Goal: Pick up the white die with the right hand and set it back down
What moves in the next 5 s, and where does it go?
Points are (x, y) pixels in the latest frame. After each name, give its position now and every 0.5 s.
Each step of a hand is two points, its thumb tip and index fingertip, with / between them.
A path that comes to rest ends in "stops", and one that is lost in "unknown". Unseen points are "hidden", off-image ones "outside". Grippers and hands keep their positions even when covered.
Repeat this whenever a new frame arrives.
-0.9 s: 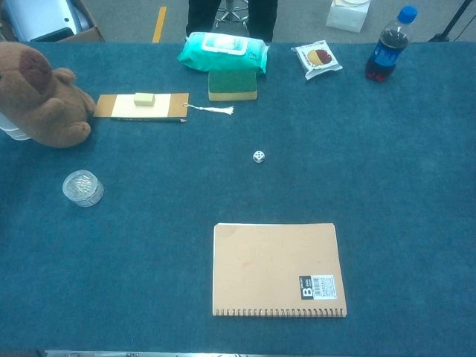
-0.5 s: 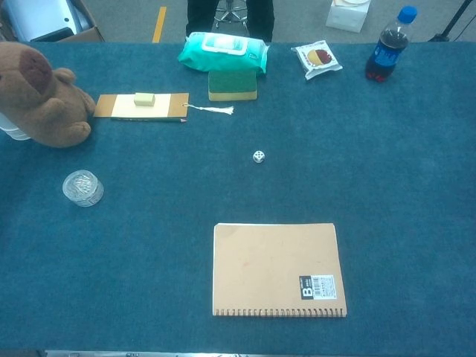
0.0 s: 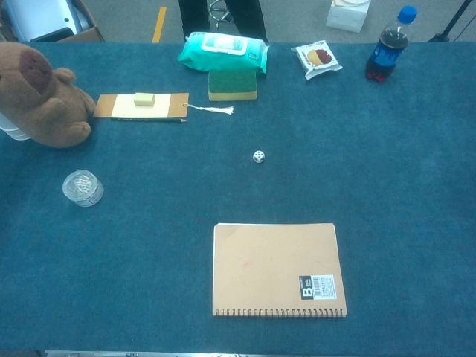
right robot hand: outside outside (428, 106)/(396, 99) (390, 106)/(355, 111) (356, 116)/(325, 122) (334, 131)/(308, 138) (307, 149)/(287, 157) (289, 158)/(272, 167) (279, 158)/(263, 165) (273, 153)/(257, 158) (268, 154)/(254, 159)

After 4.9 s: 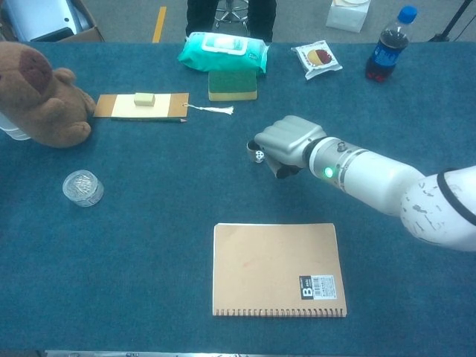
white die: (259, 157) (262, 155) (266, 151) (266, 148) (266, 147) (266, 147) (266, 147) (264, 143) (262, 135) (264, 132) (264, 130)
right robot hand: (268, 154)/(253, 159) (271, 154)/(258, 158) (280, 147)/(266, 152) (279, 146)/(265, 150) (280, 145)/(264, 150) (284, 148)/(269, 152) (282, 147)/(266, 151) (280, 143)/(265, 147) (280, 137)/(263, 137) (282, 134)/(263, 132) (278, 120)/(251, 107)

